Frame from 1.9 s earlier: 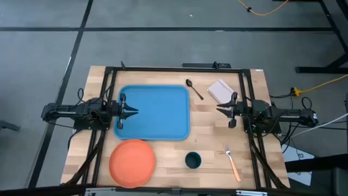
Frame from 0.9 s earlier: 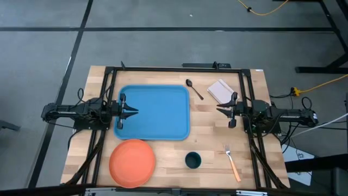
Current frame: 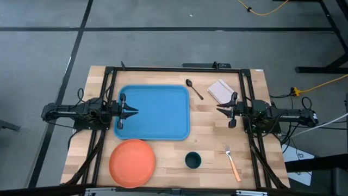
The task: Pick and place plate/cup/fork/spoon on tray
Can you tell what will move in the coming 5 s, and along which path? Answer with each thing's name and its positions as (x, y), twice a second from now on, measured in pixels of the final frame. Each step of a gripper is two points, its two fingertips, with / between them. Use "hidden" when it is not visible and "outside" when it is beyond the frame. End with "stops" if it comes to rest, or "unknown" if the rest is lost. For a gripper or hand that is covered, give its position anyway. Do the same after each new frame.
robot's left gripper: (138, 111)/(138, 112) (138, 111)/(138, 112) (138, 111)/(138, 112) (138, 111)/(138, 112) (136, 106)/(136, 107) (130, 100)/(130, 102) (130, 98)/(130, 100) (156, 105)/(155, 107) (144, 116)/(144, 117) (131, 129)/(131, 130) (130, 131)/(130, 133)
robot's right gripper: (216, 109)/(217, 105) (216, 108)/(217, 105) (217, 108)/(217, 105) (217, 108)/(217, 104) (219, 107)/(219, 104) (225, 102)/(225, 99) (254, 112)/(253, 108) (222, 106)/(221, 102) (212, 113)/(212, 110) (208, 116)/(208, 113) (207, 116)/(207, 113)

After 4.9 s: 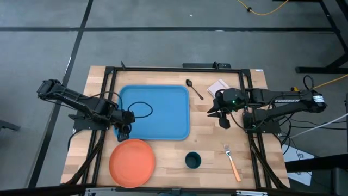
orange plate: (132, 163) (132, 163) (132, 163) (132, 163) (132, 163) (132, 164) (139, 170) (158, 114) (156, 113) stops
robot's left gripper: (129, 131)/(130, 133) (132, 131)/(132, 132) (128, 137)/(129, 138) (126, 141)/(126, 142) (125, 140)/(126, 141) (127, 141)/(127, 142) (136, 146)/(136, 146) (145, 96)/(145, 96) stops

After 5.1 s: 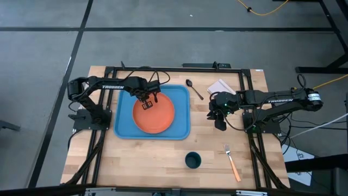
robot's left gripper: (143, 95)/(144, 96) (144, 95)/(144, 96) (147, 94)/(147, 95) (147, 95)/(147, 96) (143, 94)/(144, 100) (144, 93)/(145, 100) (144, 93)/(145, 100) (147, 93)/(149, 99) (148, 90)/(151, 97) (141, 99)/(145, 106) (140, 107)/(143, 114)

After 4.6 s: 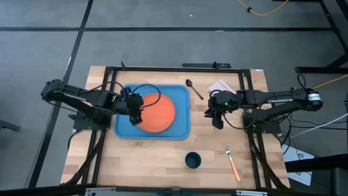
robot's left gripper: (141, 101)/(144, 109) (141, 108)/(144, 115) (141, 110)/(141, 117) (139, 108)/(139, 115) stops
robot's right gripper: (204, 117)/(205, 114) (205, 117)/(205, 114) (204, 117)/(204, 114) (204, 117)/(204, 114) (204, 117)/(204, 114) (205, 117)/(205, 114) (205, 117)/(205, 114) (205, 117)/(205, 114) (199, 94)/(201, 91) (202, 88)/(204, 87) (197, 90)/(198, 89)

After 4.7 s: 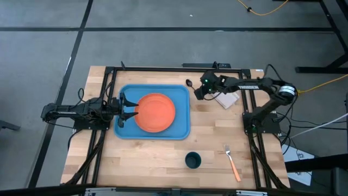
dark metal spoon: (194, 89) (194, 89) (194, 89) (195, 90) (188, 87) (183, 100) (180, 112) stops
robot's right gripper: (199, 89)/(201, 88) (194, 90)/(196, 88) (195, 92)/(196, 90) (195, 91)/(195, 91) (189, 85)/(189, 85) (181, 105)/(181, 105) (179, 114)/(179, 114) (179, 117)/(180, 117) stops

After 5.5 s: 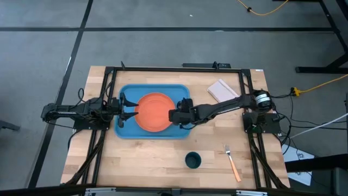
robot's right gripper: (177, 111)/(181, 111) (189, 127)/(193, 125) (210, 138)/(215, 136) (219, 150)/(224, 149) (228, 159)/(233, 158) (228, 157)/(232, 156) (227, 159)/(231, 158) (226, 158)/(229, 157) (226, 158)/(229, 157) (226, 158)/(229, 157) (225, 156)/(225, 156)

